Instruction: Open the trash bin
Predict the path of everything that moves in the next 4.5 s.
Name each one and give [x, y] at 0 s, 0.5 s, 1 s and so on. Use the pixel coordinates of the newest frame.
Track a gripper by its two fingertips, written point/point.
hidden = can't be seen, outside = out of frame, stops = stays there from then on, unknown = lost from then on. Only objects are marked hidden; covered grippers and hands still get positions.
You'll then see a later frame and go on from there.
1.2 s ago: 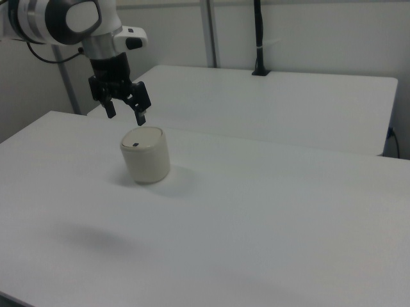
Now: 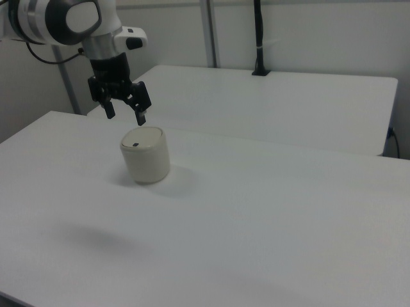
cream trash bin lid: [142, 138] [142, 138] [142, 138] [142, 138] [142, 138] [142, 138] [143, 131] [143, 124] [143, 117] [143, 116]
gripper: [142, 123]/[114, 118] [144, 123]/[112, 121] [139, 124]/[127, 124] [137, 126]/[136, 125] [138, 137]/[138, 137] [138, 143]/[138, 143] [136, 129]/[135, 129] [134, 117]/[123, 115] [122, 118]/[99, 112] [136, 123]/[108, 117]

